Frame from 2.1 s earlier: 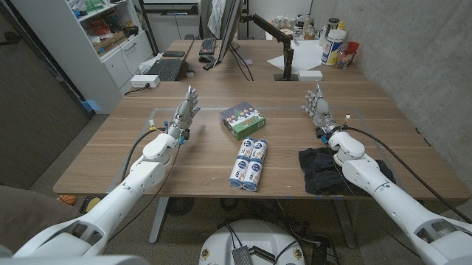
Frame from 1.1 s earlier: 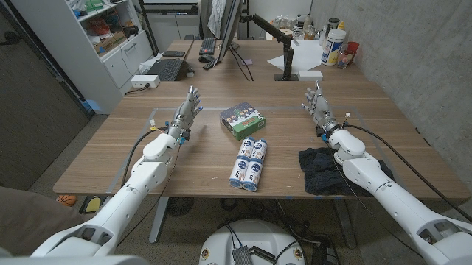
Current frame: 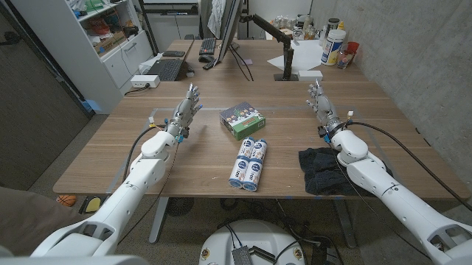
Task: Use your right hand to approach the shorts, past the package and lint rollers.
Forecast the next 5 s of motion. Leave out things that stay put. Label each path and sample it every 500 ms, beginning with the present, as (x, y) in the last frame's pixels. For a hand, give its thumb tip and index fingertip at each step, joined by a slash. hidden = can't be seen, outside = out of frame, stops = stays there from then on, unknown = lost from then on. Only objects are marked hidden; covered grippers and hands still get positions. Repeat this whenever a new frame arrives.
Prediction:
right robot hand: (316, 79)/(310, 85) (314, 78)/(310, 82) (312, 79)/(311, 81) (311, 81)/(312, 81) (308, 83)/(312, 81) (306, 85)/(313, 82) (307, 88)/(314, 83) (309, 90)/(316, 84) (308, 94)/(316, 88) (308, 99)/(315, 91) (309, 104)/(315, 94)

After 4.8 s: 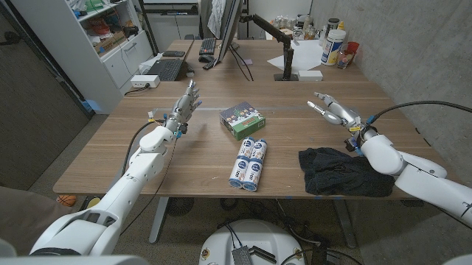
right robot hand: (308, 102)/(314, 93) (310, 107)/(317, 96) (313, 110)/(320, 99) (315, 113)/(321, 101) (316, 116)/(322, 103) (317, 120)/(323, 106) (318, 124)/(323, 109) (317, 127)/(322, 113) (316, 131)/(321, 116) (316, 134)/(321, 121) (318, 137)/(322, 123)

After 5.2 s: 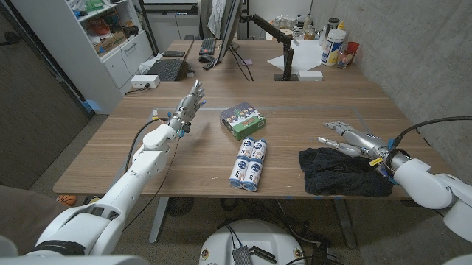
right robot hand: (319, 138)/(323, 124) (321, 141)/(326, 126) (323, 144)/(329, 128) (325, 145)/(332, 130) (328, 145)/(334, 130) (328, 147)/(335, 131) (327, 148)/(335, 132) (326, 150)/(335, 134) (326, 153)/(335, 137) stops

